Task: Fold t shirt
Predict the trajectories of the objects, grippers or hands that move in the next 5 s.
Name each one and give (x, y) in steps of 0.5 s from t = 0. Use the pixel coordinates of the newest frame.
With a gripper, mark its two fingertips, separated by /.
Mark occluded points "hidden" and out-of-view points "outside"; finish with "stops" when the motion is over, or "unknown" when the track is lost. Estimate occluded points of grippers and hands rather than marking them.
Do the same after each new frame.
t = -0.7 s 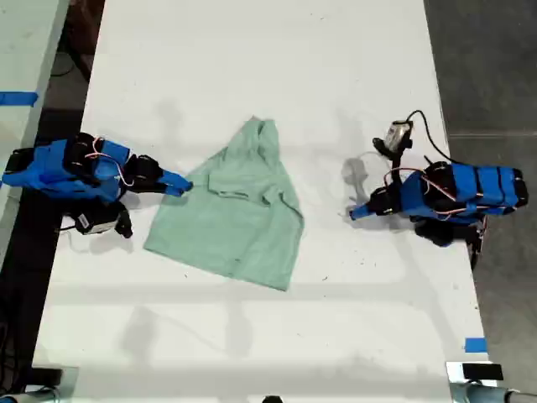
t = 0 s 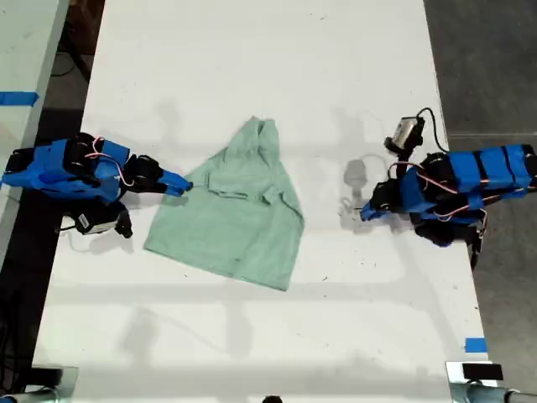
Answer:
green t-shirt: (235, 215) (235, 215) (245, 218) stops
robot's right gripper: (365, 215)/(368, 216) (300, 235)/(313, 236) (304, 240)/(307, 240) (308, 236)/(310, 236) (260, 236)/(262, 236) (299, 222)/(304, 222) (362, 232)/(364, 233) (358, 230)/(366, 231) (359, 233)/(365, 231) (357, 225)/(363, 223) (357, 227)/(364, 224)

